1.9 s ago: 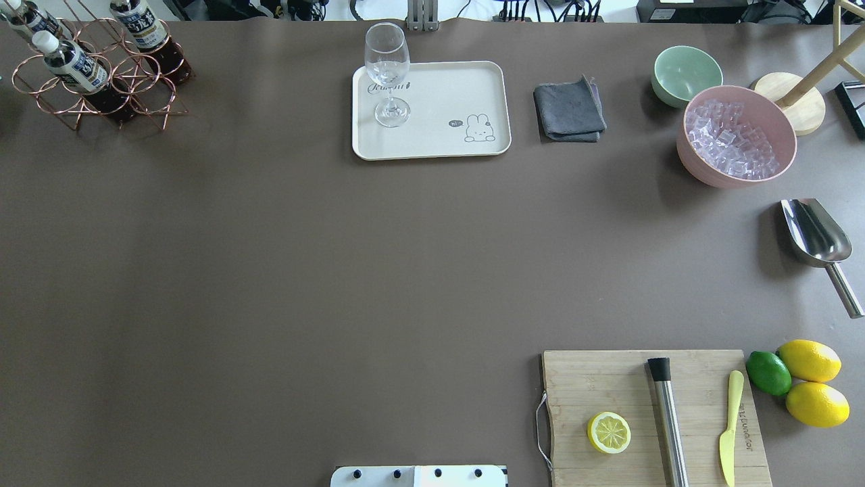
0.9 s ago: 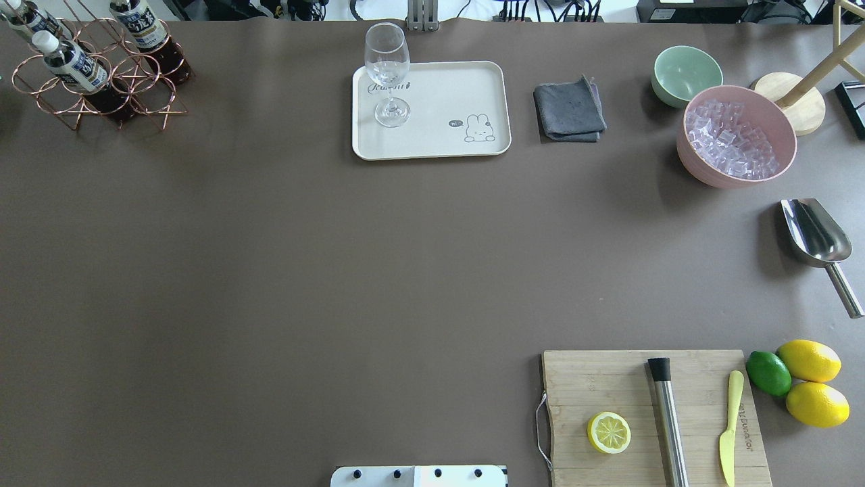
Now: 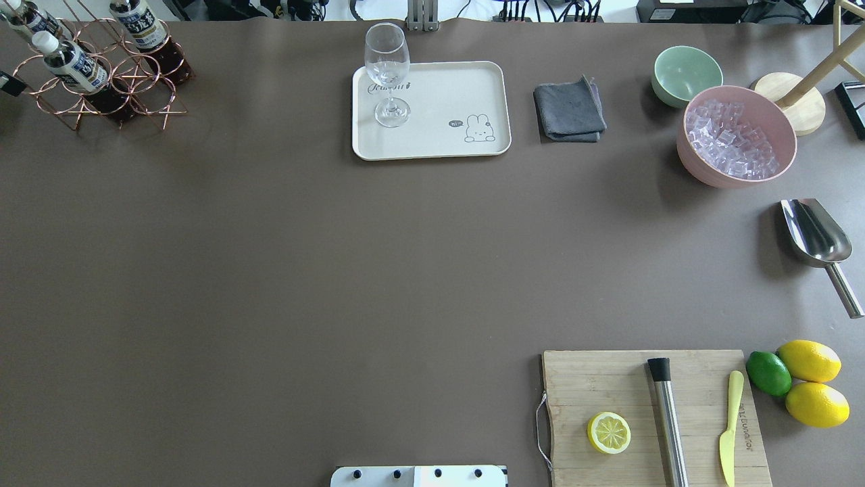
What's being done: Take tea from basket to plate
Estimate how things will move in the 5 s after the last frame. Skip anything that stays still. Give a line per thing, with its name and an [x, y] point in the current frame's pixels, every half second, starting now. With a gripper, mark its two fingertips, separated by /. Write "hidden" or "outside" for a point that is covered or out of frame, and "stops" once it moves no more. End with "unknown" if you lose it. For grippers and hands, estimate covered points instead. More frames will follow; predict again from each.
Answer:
copper wire basket: [95, 70] [95, 70] [95, 70] [95, 70] [95, 70] [95, 70] [95, 70] [96, 66] [82, 60] [54, 69] [95, 99]
tea bottle with white cap: [151, 37] [151, 37] [151, 37] [151, 37] [151, 37] [151, 37] [151, 36] [142, 27] [134, 26] [110, 36] [161, 64]
tea bottle with white cap: [86, 78] [86, 78] [86, 78] [86, 78] [86, 78] [86, 78] [87, 78] [93, 72] [74, 60] [34, 72] [82, 104]
tea bottle with white cap: [47, 37] [47, 37] [47, 37] [47, 37] [47, 37] [47, 37] [47, 37] [39, 45] [28, 41] [7, 36] [37, 51]
robot's left gripper: outside/[2, 35] outside outside outside outside outside outside outside outside outside outside

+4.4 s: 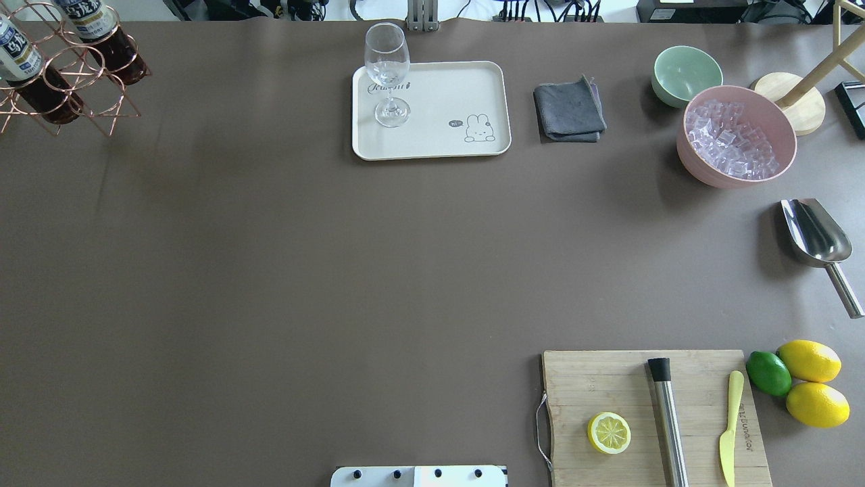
copper wire basket: [49, 65] [90, 96] [119, 109] [153, 133] [220, 188] [350, 255] [424, 300] [416, 292] [409, 285] [427, 282] [409, 284]
tea bottle with white cap: [103, 32] [156, 61] [184, 67] [212, 83] [270, 135] [403, 206] [482, 258] [474, 254] [468, 250] [482, 242] [466, 249]
tea bottle with white cap: [27, 68] [76, 100] [109, 114] [148, 141] [220, 202] [350, 272] [425, 321] [418, 313] [412, 306] [428, 300] [412, 305]
tea bottle with white cap: [3, 34] [33, 49] [57, 60] [84, 92] [143, 165] [277, 227] [356, 269] [351, 261] [347, 254] [363, 248] [349, 255]
robot's left gripper: outside outside outside [47, 45]/[52, 61] [223, 123]/[228, 139] [386, 198]/[391, 216] [418, 219]/[422, 238] [411, 213]/[414, 232] [407, 211]/[410, 229] stops

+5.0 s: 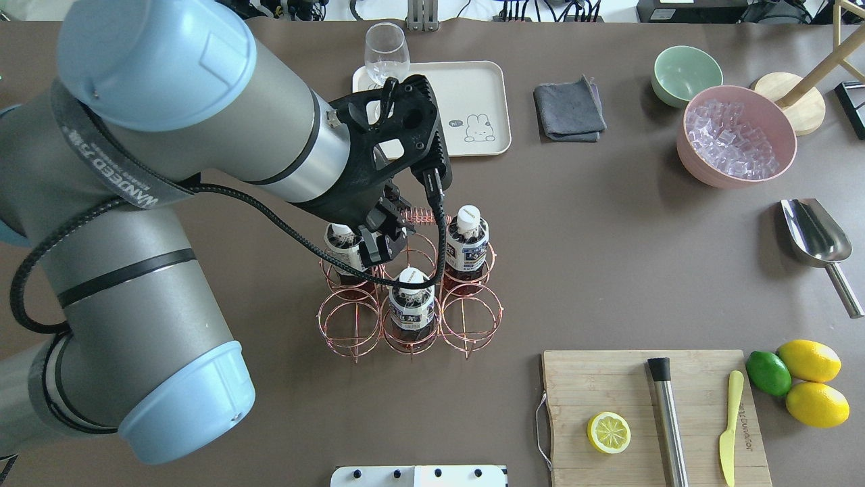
copper wire basket: [409, 284] [409, 288] [409, 289] [409, 289] [409, 289] [409, 289] [409, 289] [409, 289] [409, 289] [424, 273] [424, 273]
tea bottle with white cap: [466, 249] [465, 252] [465, 253] [465, 253] [465, 253] [465, 253] [465, 253] [465, 253] [465, 250] [476, 216] [481, 194]
tea bottle with white cap: [412, 304] [412, 309] [412, 311] [412, 311] [412, 311] [412, 311] [412, 310] [412, 310] [412, 306] [426, 288] [426, 287]
tea bottle with white cap: [349, 254] [348, 258] [347, 260] [347, 260] [347, 260] [347, 260] [347, 258] [347, 258] [347, 257] [362, 245] [362, 243]
robot's right gripper: outside outside outside outside [664, 179]/[716, 216] [501, 162]/[553, 197] [451, 192]/[500, 221] [443, 219]/[485, 241] [457, 220]/[477, 231] [470, 186]/[491, 199] [482, 113]/[504, 130]

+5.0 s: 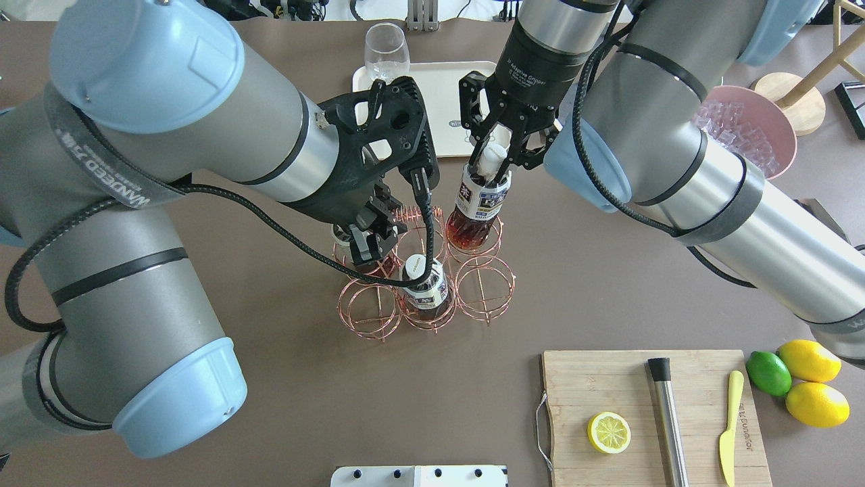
copper wire basket: [424, 273] [424, 273] [423, 272] [372, 243] [345, 229] [146, 120] [119, 97] [112, 84] [106, 71] stops
tea bottle with white cap: [481, 198] [481, 140] [480, 82] [496, 75] [497, 76] [477, 83] stops
tea bottle with white cap: [426, 287] [424, 287] [422, 288] [371, 265] [344, 251] [143, 128] [113, 100] [103, 83] [94, 66] [103, 65] [102, 66]
tea bottle with white cap: [362, 243] [362, 243] [361, 242] [303, 220] [274, 207] [70, 92] [51, 65] [54, 49] [57, 32] [67, 31] [65, 32]
robot's left gripper: [396, 212]/[399, 229] [395, 212]/[398, 229] [369, 194]/[373, 213] [303, 160]/[308, 179] [166, 73]/[171, 93] outside outside outside outside outside outside
robot's right gripper: [481, 117]/[503, 134] [482, 50]/[504, 65] [490, 38]/[508, 49] [500, 45]/[517, 55] [477, 55]/[494, 64] [465, 61]/[484, 69] [453, 45]/[498, 64] [460, 37]/[513, 60] [522, 76]/[578, 96] [625, 154]/[682, 162] [748, 198]/[805, 196]

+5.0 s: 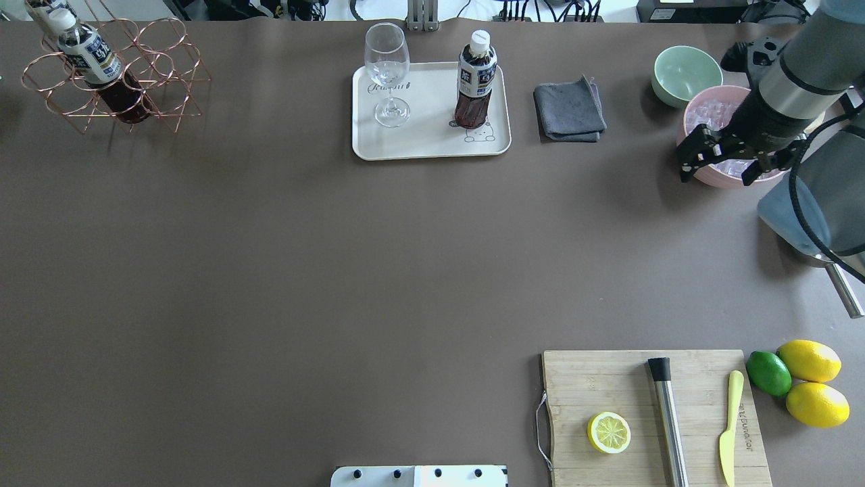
robot's right gripper: [741, 197]/[798, 195] [849, 227]/outside outside outside outside outside outside outside outside stops

